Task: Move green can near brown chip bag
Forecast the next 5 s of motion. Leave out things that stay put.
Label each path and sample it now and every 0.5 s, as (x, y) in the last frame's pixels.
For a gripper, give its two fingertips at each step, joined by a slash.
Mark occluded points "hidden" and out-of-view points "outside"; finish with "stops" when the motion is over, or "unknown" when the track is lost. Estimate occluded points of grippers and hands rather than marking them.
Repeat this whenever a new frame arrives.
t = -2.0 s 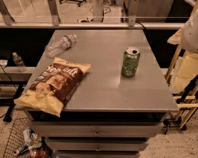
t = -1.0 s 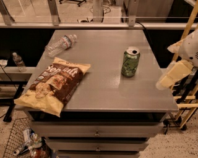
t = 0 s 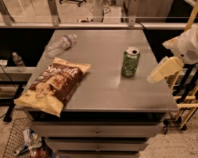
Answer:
green can: (131, 62) (131, 62) (131, 62) (131, 62) (131, 62) (130, 62) (128, 63) (129, 59) (132, 56) (130, 56) (114, 60)
robot gripper: (149, 80)/(163, 44) (142, 78)/(157, 45) (136, 78)/(152, 47) (131, 77)/(147, 48) (127, 74)/(143, 45) (124, 70)/(137, 45) (120, 64)/(126, 50) (121, 60)/(127, 46) (124, 57)/(130, 42) (122, 58)/(127, 41) (107, 63)/(109, 45)

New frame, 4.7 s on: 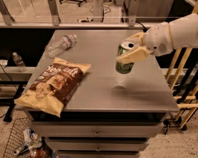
green can: (126, 57) (107, 61) (99, 64) (95, 68) (88, 73) (81, 75) (75, 73) (73, 75) (72, 76) stops
brown chip bag: (54, 86) (54, 86) (54, 86) (54, 86) (54, 86) (53, 86) (49, 85) (46, 84) (45, 83) stops
robot gripper: (118, 60)/(123, 43) (101, 65)/(102, 47) (93, 68)/(93, 50) (89, 73)/(88, 54) (82, 78)/(81, 59) (74, 79)/(73, 61) (67, 77)/(66, 60) (65, 79)/(65, 62) (64, 80)/(64, 63) (65, 82)/(65, 61) (68, 86)/(67, 57)

